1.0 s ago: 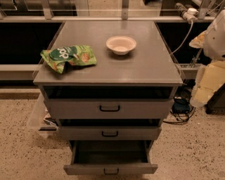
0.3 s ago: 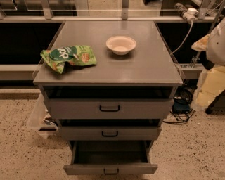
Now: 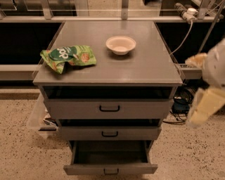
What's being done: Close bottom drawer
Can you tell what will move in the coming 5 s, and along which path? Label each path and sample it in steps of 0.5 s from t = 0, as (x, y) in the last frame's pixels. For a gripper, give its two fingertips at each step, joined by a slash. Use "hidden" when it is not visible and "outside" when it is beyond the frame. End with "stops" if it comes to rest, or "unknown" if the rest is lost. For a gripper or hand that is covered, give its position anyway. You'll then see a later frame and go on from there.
white gripper with yellow fingers: (186, 62)/(192, 125) (172, 100)/(172, 155) (164, 137)/(155, 178) (162, 142)/(155, 171) (159, 148)/(155, 163) (156, 153)/(154, 160) (154, 159)/(153, 164) (152, 165)/(152, 168) (150, 171)/(149, 174) (149, 174)/(149, 177) (149, 175)/(149, 177)

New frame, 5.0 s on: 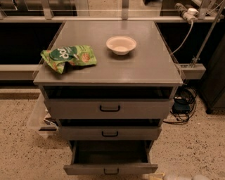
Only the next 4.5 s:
gray drawer with black handle: (111, 158) (111, 158) (111, 158) (111, 152) (111, 145) stops
white gripper with yellow fingers: (149, 175)/(149, 177) (148, 176)/(147, 178) (145, 175)/(145, 178) (143, 166)/(143, 168) (146, 152)/(145, 153) (148, 154)/(148, 156) (151, 157)/(150, 159) (152, 159)/(152, 161) (152, 159)/(152, 161) (155, 158)/(150, 162)

